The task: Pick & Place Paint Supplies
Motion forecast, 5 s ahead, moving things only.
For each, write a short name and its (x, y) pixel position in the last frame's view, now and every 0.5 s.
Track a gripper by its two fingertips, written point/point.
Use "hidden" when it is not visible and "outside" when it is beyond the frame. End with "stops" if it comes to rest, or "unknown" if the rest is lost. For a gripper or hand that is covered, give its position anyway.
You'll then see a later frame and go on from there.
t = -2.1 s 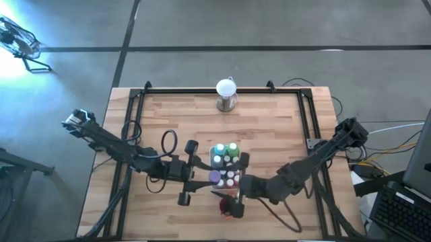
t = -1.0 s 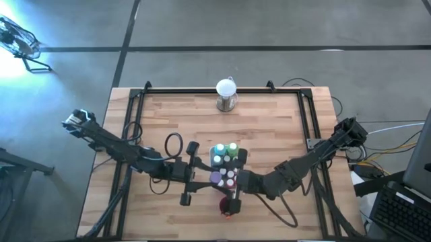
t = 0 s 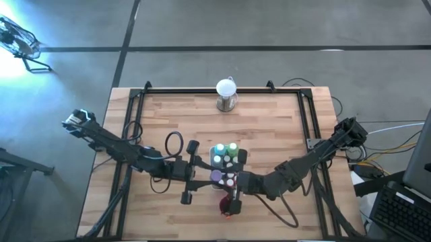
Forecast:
purple paint bottle with white cap: (216, 175) (216, 175) (216, 175) (216, 175) (216, 177) (220, 189) (211, 186) (204, 188) (199, 192) (195, 195) (195, 194)
robot's left gripper: (220, 171)/(218, 182) (220, 171)/(218, 182) (220, 171)/(218, 182) (220, 168)/(217, 188) (204, 152)/(203, 170) (204, 156)/(204, 171) (206, 162)/(206, 171) (204, 171)/(204, 178) (201, 177)/(200, 183) (205, 184)/(204, 191) (204, 185)/(203, 189)
robot's right gripper: (210, 179)/(212, 170) (210, 179)/(212, 170) (210, 179)/(212, 170) (210, 179)/(212, 170) (211, 180)/(212, 171) (216, 193)/(216, 185) (208, 190)/(207, 186) (194, 192)/(192, 192) (193, 195)/(190, 196) stops

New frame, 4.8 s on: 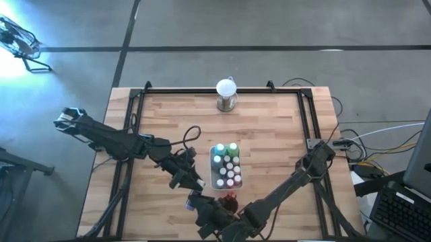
purple paint bottle with white cap: (195, 194) (195, 193) (195, 194) (194, 194) (194, 193) (193, 189) (192, 184) (199, 176) (207, 167) (211, 164) (214, 168)
robot's left gripper: (204, 185)/(203, 190) (204, 183)/(202, 187) (203, 184)/(200, 188) (203, 184)/(201, 187) (202, 184)/(200, 187) (198, 182)/(195, 186) (196, 175)/(193, 180) (200, 167)/(198, 174) (208, 160)/(208, 167) (213, 157)/(213, 164) (216, 164)/(217, 170)
robot's right gripper: (192, 194)/(190, 195) (192, 193)/(190, 194) (192, 194)/(190, 195) (193, 194)/(189, 195) (193, 196)/(190, 195) (199, 195)/(200, 188) (215, 178)/(222, 170) (236, 170)/(242, 158) (255, 160)/(261, 151) (256, 165)/(260, 154) (258, 164)/(262, 153)

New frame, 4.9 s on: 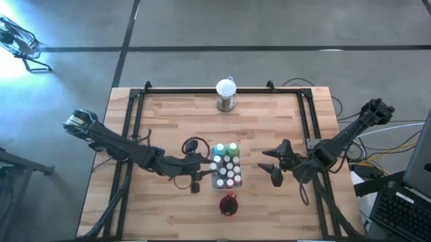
robot's left gripper: (215, 162)/(216, 169) (217, 165)/(218, 172) (215, 166)/(215, 172) (214, 168)/(215, 174) (217, 169)/(218, 175) (218, 172)/(218, 179) (217, 168)/(217, 180) (196, 158)/(196, 165) (183, 156)/(183, 157) (180, 153)/(180, 153) (180, 151)/(180, 151)
robot's right gripper: (258, 164)/(262, 153) (258, 164)/(262, 154) (258, 163)/(262, 154) (258, 163)/(262, 154) (258, 164)/(262, 154) (257, 165)/(262, 153) (257, 165)/(262, 153) (256, 161)/(257, 157) (255, 156)/(255, 156) (262, 155)/(262, 155) (266, 145)/(266, 145)

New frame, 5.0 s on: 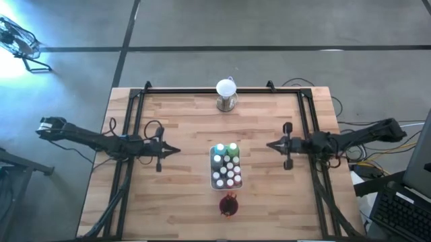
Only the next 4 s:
robot's left gripper: (180, 151)/(180, 151) (180, 150)/(180, 150) (177, 151)/(177, 152) (173, 148)/(173, 149) (171, 145)/(171, 146) stops
robot's right gripper: (266, 145)/(266, 145) (266, 138)/(266, 138) (266, 137)/(266, 137) (267, 136)/(267, 136) (269, 134)/(269, 134) stops

